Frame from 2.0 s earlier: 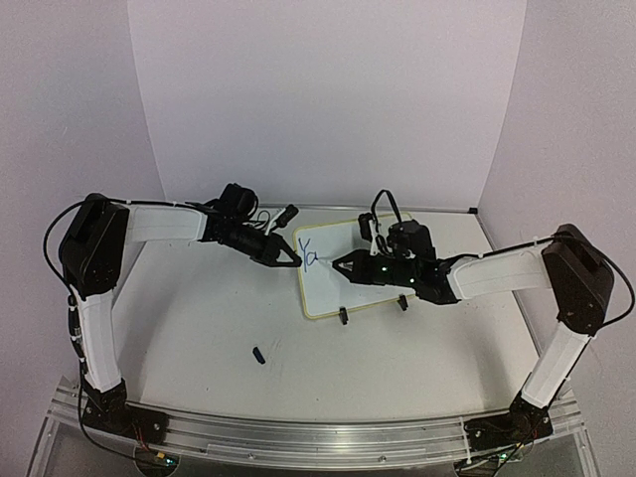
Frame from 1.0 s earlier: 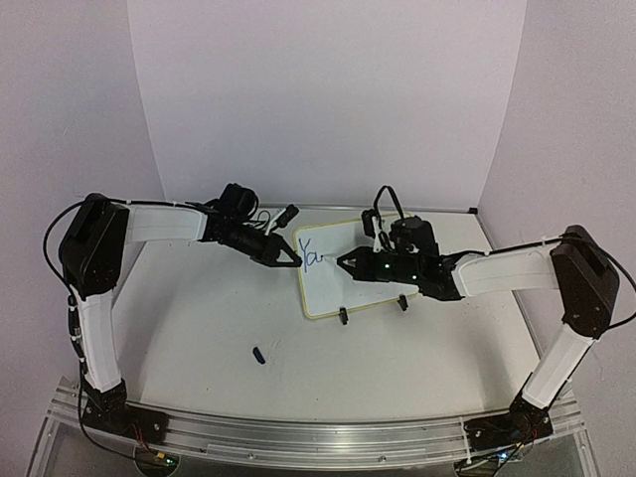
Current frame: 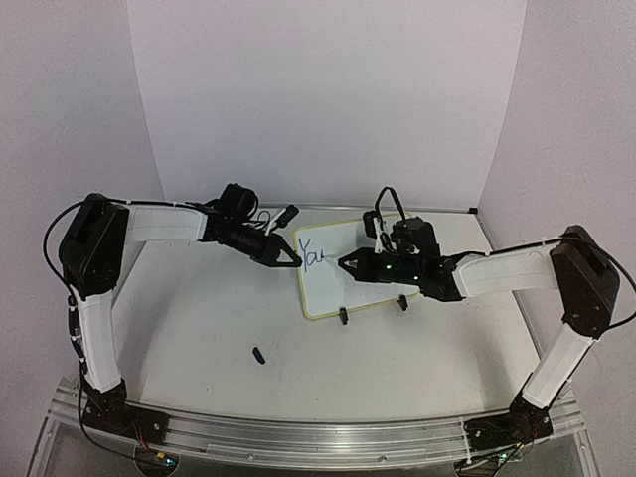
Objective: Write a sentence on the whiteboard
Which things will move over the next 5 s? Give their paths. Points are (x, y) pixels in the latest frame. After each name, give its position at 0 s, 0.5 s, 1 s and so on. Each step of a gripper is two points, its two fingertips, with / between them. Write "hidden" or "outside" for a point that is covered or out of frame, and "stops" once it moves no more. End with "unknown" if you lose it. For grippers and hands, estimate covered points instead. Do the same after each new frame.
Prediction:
white marker pen: (340, 260) (347, 261) (345, 244) (345, 246) (346, 248) (347, 249) (350, 247) (351, 252) (350, 252) (351, 258) (352, 264)
right gripper: (338, 259)/(338, 263) (345, 260)/(345, 264) (343, 243)/(342, 247) (343, 245)/(343, 249) (344, 247)/(343, 252) (345, 248)/(345, 253) (348, 246)/(348, 250) (349, 251)/(349, 256) (348, 251)/(347, 255) (349, 257)/(348, 261) (350, 263)/(349, 266)

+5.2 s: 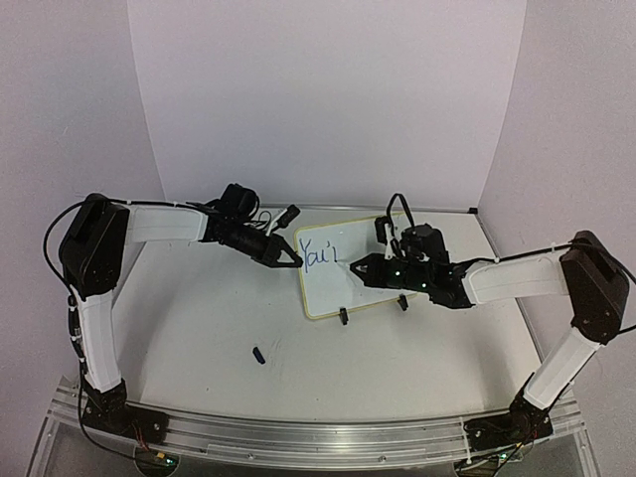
white marker pen: (352, 265) (352, 265) (352, 263) (352, 258) (354, 253) (357, 252) (359, 255) (363, 256) (364, 254) (362, 250) (358, 255)
right gripper: (350, 264)/(350, 268) (350, 264)/(350, 268) (350, 262)/(350, 266) (350, 257)/(350, 261) (352, 252)/(352, 256) (355, 251)/(354, 255) (357, 254)/(356, 258) (361, 255)/(360, 259) (362, 253)/(361, 257) (360, 249)/(359, 253) (356, 254)/(355, 258)

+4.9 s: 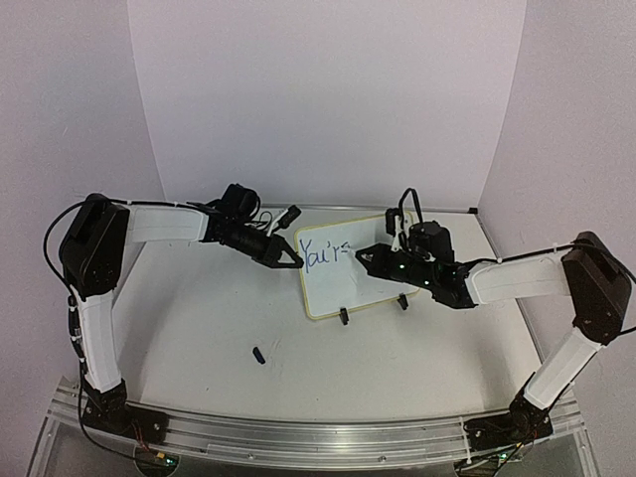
white marker pen: (358, 253) (359, 260) (363, 264) (370, 262) (389, 245) (388, 250) (386, 248) (382, 245) (380, 251) (384, 255) (384, 244)
right gripper: (356, 252)/(355, 256) (357, 259)/(356, 263) (361, 263)/(360, 267) (369, 261)/(368, 265) (388, 244)/(387, 248) (386, 249)/(385, 253) (384, 247)/(384, 251) (380, 244)/(380, 248) (379, 250)/(378, 254) (383, 254)/(382, 258) (382, 243)/(381, 247)

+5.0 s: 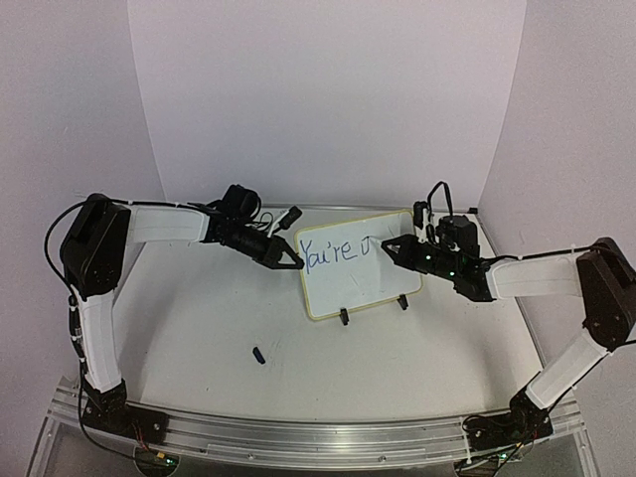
white marker pen: (384, 243) (385, 251) (388, 256) (398, 243) (408, 239) (416, 239) (405, 247) (398, 239) stops
right gripper: (382, 242)/(381, 246) (383, 250)/(382, 254) (386, 255)/(385, 259) (397, 242)/(396, 246) (406, 238)/(406, 242) (415, 237)/(414, 241) (404, 246)/(403, 250) (396, 238)/(396, 242) stops

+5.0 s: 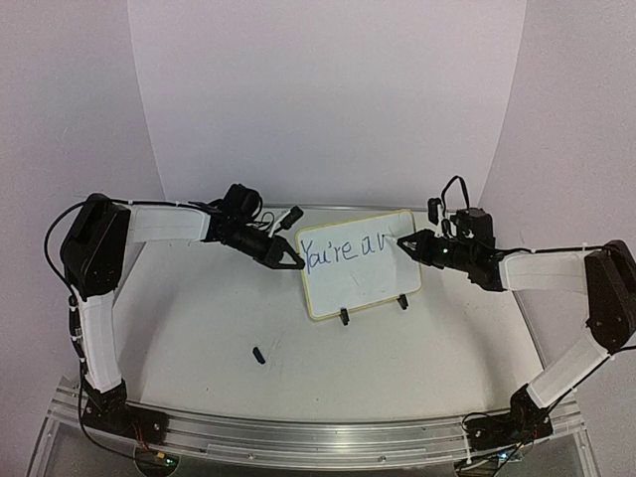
white marker pen: (399, 241) (399, 242) (402, 249) (401, 229) (401, 233) (401, 237) (402, 243) (409, 236) (412, 236) (410, 243) (410, 244)
right gripper: (397, 240)/(396, 243) (398, 241)/(397, 245) (400, 248)/(400, 252) (400, 228)/(399, 232) (400, 232)/(399, 236) (400, 236)/(399, 240) (401, 242)/(400, 246) (408, 235)/(407, 239) (411, 235)/(410, 238) (409, 242)/(408, 247) (408, 243)/(407, 247)

